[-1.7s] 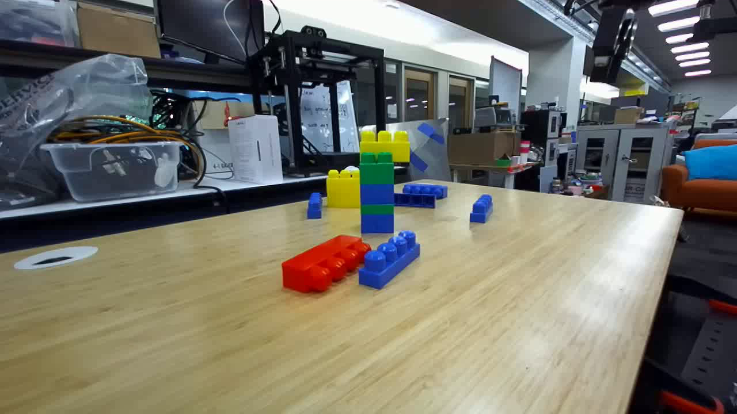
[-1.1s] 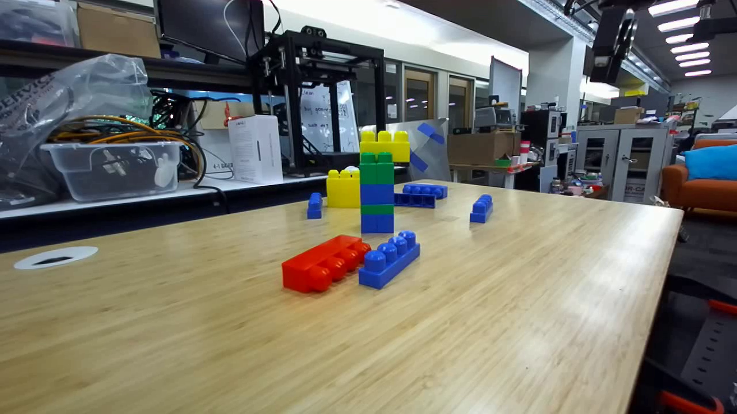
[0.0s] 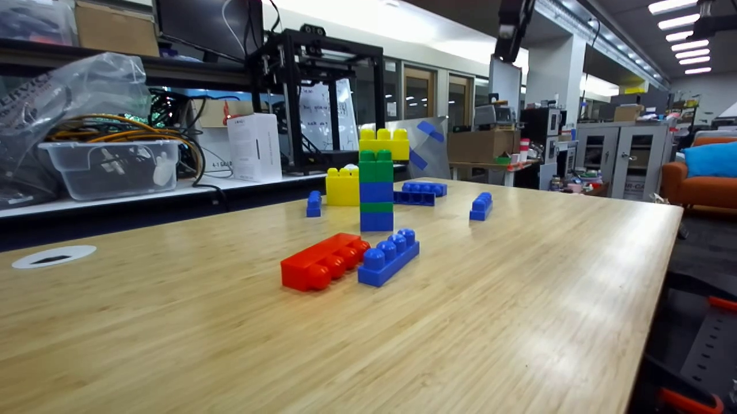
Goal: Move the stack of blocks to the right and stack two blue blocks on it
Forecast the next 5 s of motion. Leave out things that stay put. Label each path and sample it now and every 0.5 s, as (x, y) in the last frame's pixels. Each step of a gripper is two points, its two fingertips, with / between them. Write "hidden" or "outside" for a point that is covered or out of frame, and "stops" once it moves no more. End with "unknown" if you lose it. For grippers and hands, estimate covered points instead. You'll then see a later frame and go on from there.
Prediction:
gripper: (507, 64)/(501, 60) (445, 86)/(456, 82) (419, 113)/(451, 111) (411, 124)/(448, 123) (405, 130)/(444, 129) (370, 186)/(420, 192) (362, 210)/(415, 216) (373, 224)/(428, 228) (381, 233)/(437, 236) (383, 236)/(440, 238) (384, 238)/(438, 241)

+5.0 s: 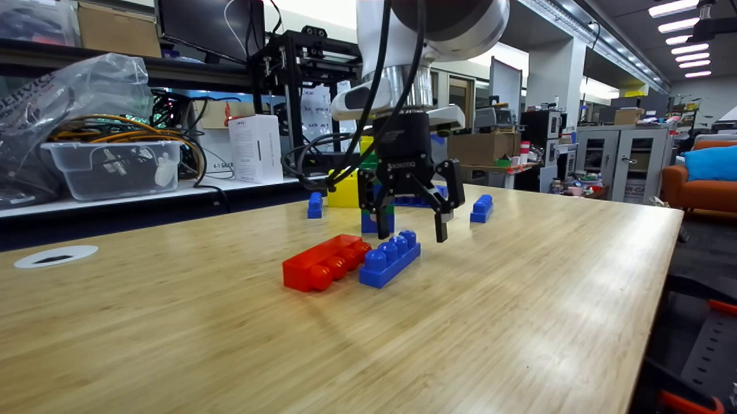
blue four-stud block: (389, 260) (392, 248) (396, 235) (404, 213) (441, 163) (467, 146) (472, 145) (472, 146) (472, 146) (474, 145) (479, 147)
gripper: (384, 238)/(438, 241) (395, 244)/(420, 246) (394, 241)/(411, 243) (404, 201)/(421, 203) (442, 151)/(460, 151) (470, 137)/(486, 137) (473, 140)/(488, 140) (472, 141)/(487, 140) (472, 141)/(487, 140) (472, 141)/(487, 140) (479, 142)/(493, 141)

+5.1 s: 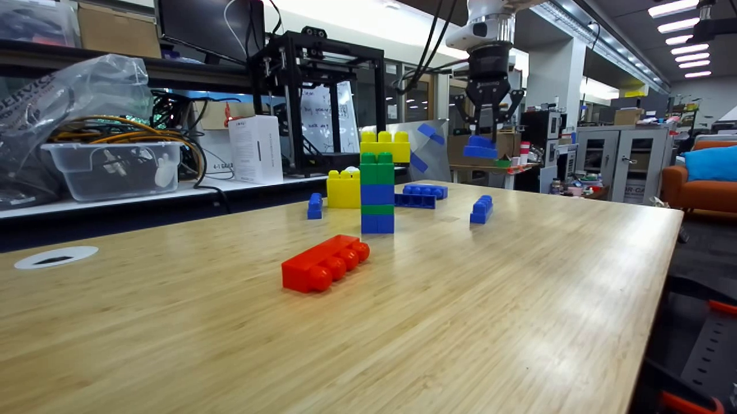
blue four-stud block: (480, 148) (479, 157) (481, 169) (481, 179) (481, 183) (483, 188) (483, 191) (483, 195) (480, 199) stops
gripper: (479, 143)/(493, 142) (477, 152)/(490, 151) (479, 163)/(491, 161) (478, 173)/(491, 171) (478, 178)/(490, 177) (479, 182)/(491, 180) (481, 183)/(493, 182) (479, 189)/(491, 187) (476, 193)/(488, 191) stops

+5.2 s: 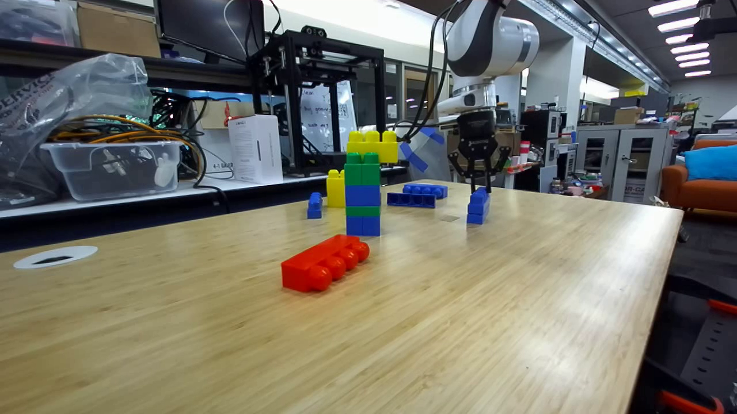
gripper: (475, 194)/(488, 193) (468, 184)/(501, 181) (468, 129)/(507, 128) (478, 130)/(495, 130) (483, 154)/(483, 154) (478, 174)/(479, 174) (478, 187)/(478, 187) (478, 191)/(479, 191) (478, 191)/(478, 191) (478, 192)/(478, 192) (467, 145)/(467, 145)

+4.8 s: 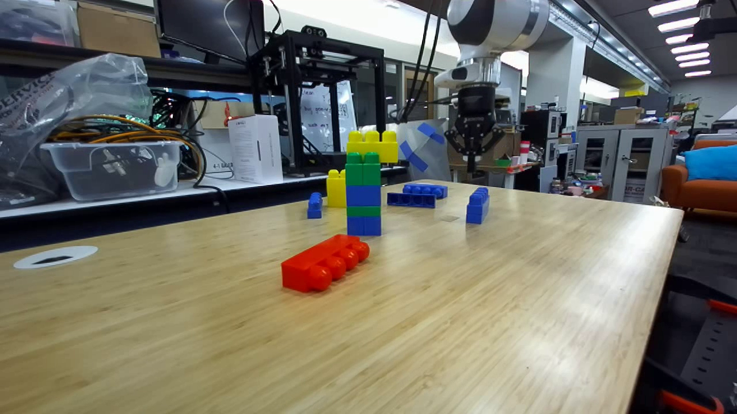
stack of blue, green and yellow blocks: (367, 184) (367, 184) (367, 184) (367, 184) (367, 184) (367, 184) (367, 184) (367, 184) (367, 184) (372, 184) (385, 182)
gripper: (472, 174)/(473, 174) (463, 113)/(463, 113) (456, 94)/(469, 93) (445, 90)/(473, 86) (422, 97)/(447, 92) (395, 102)/(409, 95) (384, 119)/(391, 111) (375, 138)/(379, 131) (369, 149)/(372, 143) (372, 151)/(374, 149) (381, 150)/(383, 149)

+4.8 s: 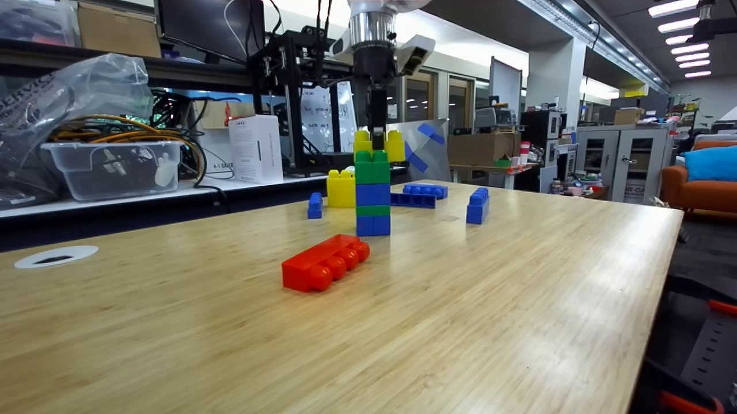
stack of blue, green and yellow blocks: (375, 184) (399, 180) (422, 175) (441, 174) (452, 179) (462, 183) (469, 186) stops
gripper: (376, 151)/(378, 149) (390, 148)/(393, 147) (418, 141)/(422, 140) (444, 143)/(450, 142) (460, 149)/(466, 148) (468, 150)/(475, 149) (468, 150)/(476, 149) (467, 150)/(475, 150) (466, 152)/(481, 151) (453, 127)/(478, 126) (465, 74)/(502, 72)

